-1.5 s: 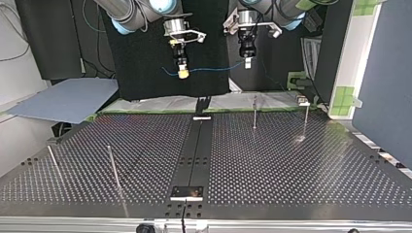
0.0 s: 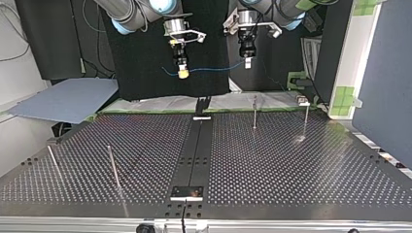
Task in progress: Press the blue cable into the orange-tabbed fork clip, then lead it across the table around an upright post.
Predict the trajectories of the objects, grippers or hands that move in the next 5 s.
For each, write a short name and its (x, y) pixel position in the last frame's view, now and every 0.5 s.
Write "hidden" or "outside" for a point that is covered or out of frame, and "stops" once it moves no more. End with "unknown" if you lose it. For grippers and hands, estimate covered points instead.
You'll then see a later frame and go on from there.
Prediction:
blue cable: (227, 69) (227, 69) (227, 69) (227, 69) (227, 69) (229, 67) (233, 65) (237, 62) (235, 64) (234, 67) (234, 69)
robot's right gripper: (184, 74) (184, 74) (184, 74) (184, 74) (184, 74) (184, 74) (184, 74) (200, 67) (193, 66) (193, 78) (195, 75)

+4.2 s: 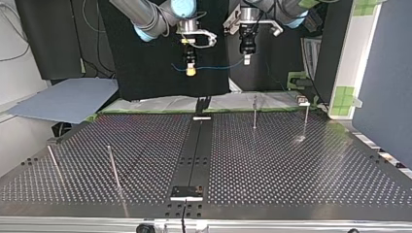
blue cable: (233, 66) (234, 68) (234, 70) (234, 74) (234, 79) (235, 84) (236, 89) (237, 93) stops
robot's left gripper: (247, 64) (249, 68) (252, 70) (254, 72) (253, 79) (255, 82) (260, 90) (263, 98) (269, 103) (270, 105) (271, 106)
robot's right gripper: (192, 71) (195, 76) (193, 76) (191, 81) (191, 86) (192, 90) (195, 90) (196, 95) (197, 93) (194, 95) (193, 96)

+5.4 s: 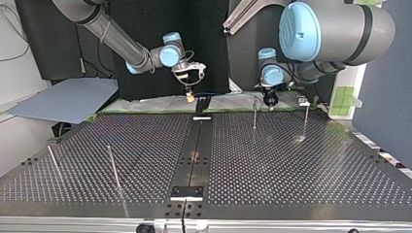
blue cable: (235, 94) (232, 96) (229, 101) (228, 102) (228, 104) stops
robot's left gripper: (272, 110) (275, 111) (274, 117) (274, 118) (272, 113) (269, 104) (270, 104) (269, 94) (265, 90) stops
robot's right gripper: (191, 97) (187, 106) (181, 111) (179, 111) stops

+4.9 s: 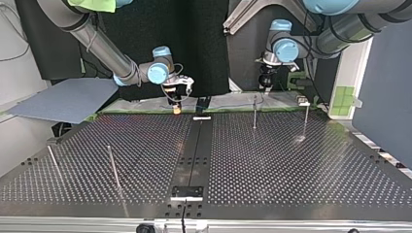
robot's left gripper: (265, 92) (262, 90) (256, 90) (252, 93) (244, 97) (242, 100) (239, 105) (238, 112) stops

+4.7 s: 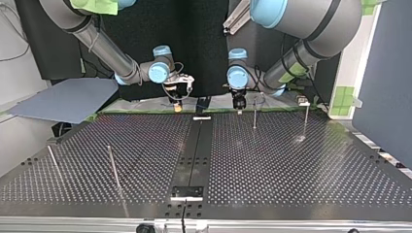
blue cable: (225, 110) (225, 111) (221, 117) (215, 125) (209, 134) (208, 147) (204, 159) (198, 168) (192, 178) (183, 187) (171, 191)
robot's left gripper: (240, 113) (240, 112) (238, 115) (232, 121) (229, 127) (231, 133) (231, 140) (229, 147) (225, 155) (217, 163) (210, 167)
robot's right gripper: (179, 107) (179, 106) (179, 110) (176, 115) (174, 124) (171, 134) (166, 143) (160, 149) (152, 156) (138, 162) (122, 166)

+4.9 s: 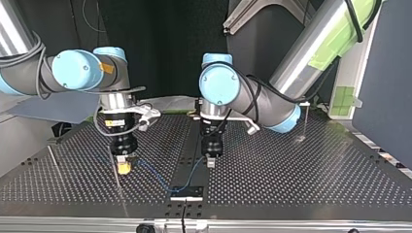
blue cable: (174, 191) (162, 188) (150, 189) (140, 177) (133, 176) (129, 182) (125, 184) stops
robot's left gripper: (211, 166) (206, 171) (192, 175) (186, 181) (176, 179) (161, 175) (159, 174) (160, 164) (160, 164) stops
robot's right gripper: (126, 165) (107, 168) (92, 170) (78, 169) (66, 167) (69, 167) stops

